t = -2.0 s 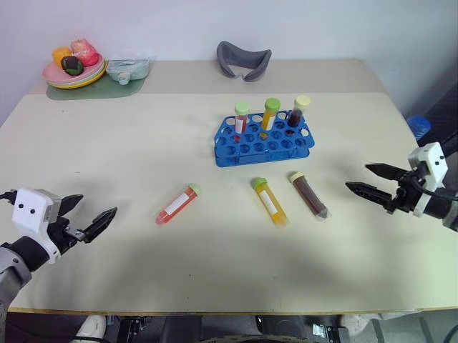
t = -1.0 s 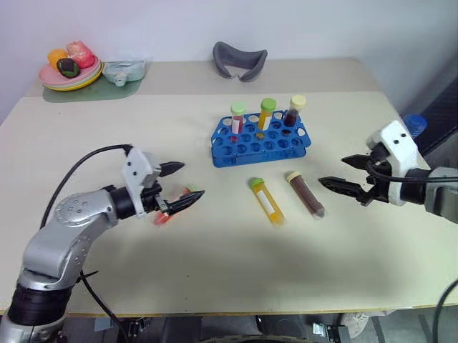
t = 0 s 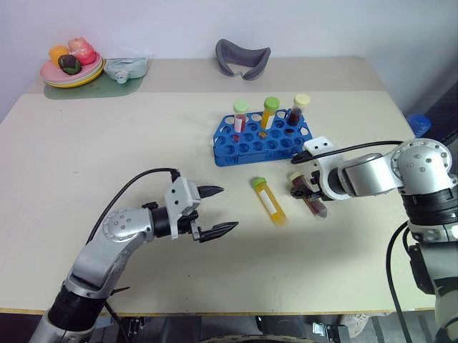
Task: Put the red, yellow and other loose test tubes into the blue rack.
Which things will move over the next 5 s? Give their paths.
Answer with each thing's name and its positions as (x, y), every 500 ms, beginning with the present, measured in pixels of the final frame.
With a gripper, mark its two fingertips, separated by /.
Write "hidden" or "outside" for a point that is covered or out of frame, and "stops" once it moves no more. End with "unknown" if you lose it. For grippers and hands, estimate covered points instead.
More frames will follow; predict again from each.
brown test tube with cream cap: (308, 195) (310, 193) (313, 168) (317, 111) (308, 118) (304, 121) (300, 133) (302, 133) (305, 133) (301, 132) (299, 132)
left gripper: (224, 189)/(239, 223) (225, 191)/(240, 226) (222, 181)/(239, 212) (214, 154)/(237, 178) (217, 148)/(241, 173) (216, 158)/(238, 183) (210, 168)/(231, 193) (198, 167)/(218, 191) (201, 176)/(221, 200) (204, 174)/(225, 199) (206, 175)/(228, 199)
right gripper: (292, 192)/(315, 175) (298, 192)/(315, 181) (304, 164)/(319, 158) (309, 107)/(328, 108) (300, 113)/(318, 115) (296, 112)/(318, 113) (289, 117)/(326, 112) (265, 189)/(289, 166) (255, 192)/(279, 176) (257, 202)/(276, 186) (258, 194)/(273, 185)

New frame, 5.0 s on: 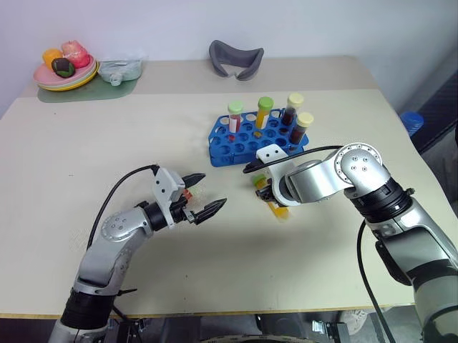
yellow test tube with green cap: (270, 197) (263, 129) (276, 118) (276, 119) (270, 118) (271, 120) (271, 126) (268, 136) (268, 136) (272, 137) (273, 137)
red test tube with light green cap: (174, 205) (174, 205) (174, 205) (172, 206) (172, 206) (172, 206) (172, 206) (172, 206) (172, 206) (176, 204) (181, 188)
left gripper: (206, 175)/(228, 199) (201, 173)/(223, 197) (204, 156)/(226, 179) (200, 160)/(224, 182) (198, 165)/(221, 186) (198, 166)/(221, 187) (198, 166)/(220, 187) (181, 148)/(206, 169) (167, 172)/(188, 190) (166, 191)/(181, 209) (175, 183)/(185, 193)
right gripper: (258, 194)/(273, 185) (252, 126)/(269, 119) (267, 115)/(286, 111) (267, 114)/(288, 109) (262, 113)/(281, 111) (263, 115)/(282, 113) (260, 119)/(287, 113) (275, 72)/(316, 57) (243, 197)/(255, 160) (234, 219)/(242, 179) (234, 217)/(242, 178)

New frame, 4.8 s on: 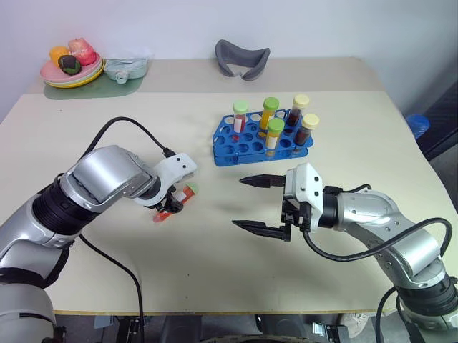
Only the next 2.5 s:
red test tube with light green cap: (176, 203) (188, 165) (203, 121) (223, 124) (243, 127) (253, 139)
left gripper: (169, 197)/(178, 209) (183, 161)/(194, 171) (198, 119)/(212, 126) (217, 122)/(232, 129) (237, 125)/(252, 132) (247, 124)/(270, 138)
right gripper: (232, 222)/(239, 181) (236, 210)/(248, 173) (250, 195)/(268, 167) (255, 193)/(274, 168) (259, 191)/(280, 169) (262, 189)/(284, 169)

